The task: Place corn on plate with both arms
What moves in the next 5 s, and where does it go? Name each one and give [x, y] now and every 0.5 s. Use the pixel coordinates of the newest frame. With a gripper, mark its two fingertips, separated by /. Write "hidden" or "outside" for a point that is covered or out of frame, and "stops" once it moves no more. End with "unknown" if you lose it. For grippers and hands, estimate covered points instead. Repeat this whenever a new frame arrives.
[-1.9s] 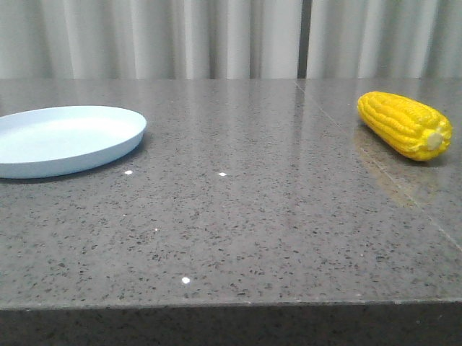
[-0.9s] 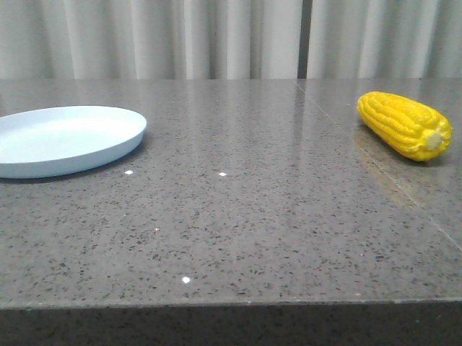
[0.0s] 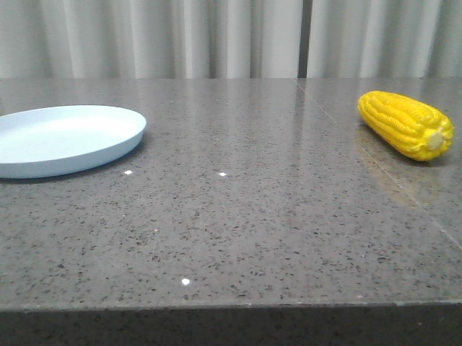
light blue plate: [56, 141] [56, 141] [56, 141] [56, 141] [56, 141] [56, 141] [68, 141] [123, 106] [176, 125] [189, 141] [189, 143]
robot's left gripper: outside outside outside outside outside outside outside [39, 81]/[40, 81] [107, 122]/[108, 121] [92, 120]/[124, 106] outside

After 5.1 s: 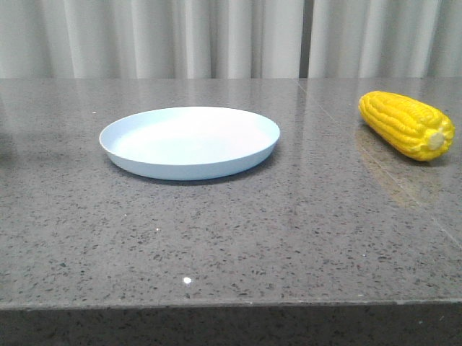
yellow corn cob: [405, 125] [405, 125] [405, 125] [405, 125] [405, 125] [406, 124] [396, 102] [286, 57] [223, 114] [221, 117] [219, 119]
robot's right gripper: outside outside outside outside [430, 67]/outside [380, 113]/[423, 123] [377, 86]/[409, 95] [262, 44]/[298, 52] [205, 104]/[241, 110] [191, 96]/[248, 107] [280, 0]/[304, 8]

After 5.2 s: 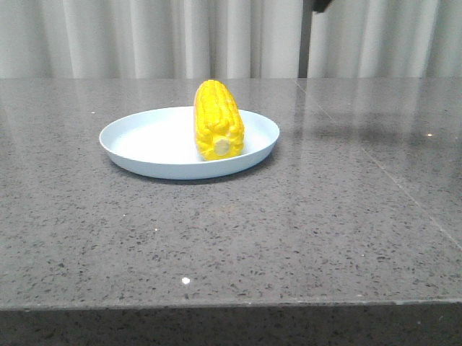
robot's right gripper: [324, 2]/[324, 2] outside outside outside outside outside outside outside outside outside outside

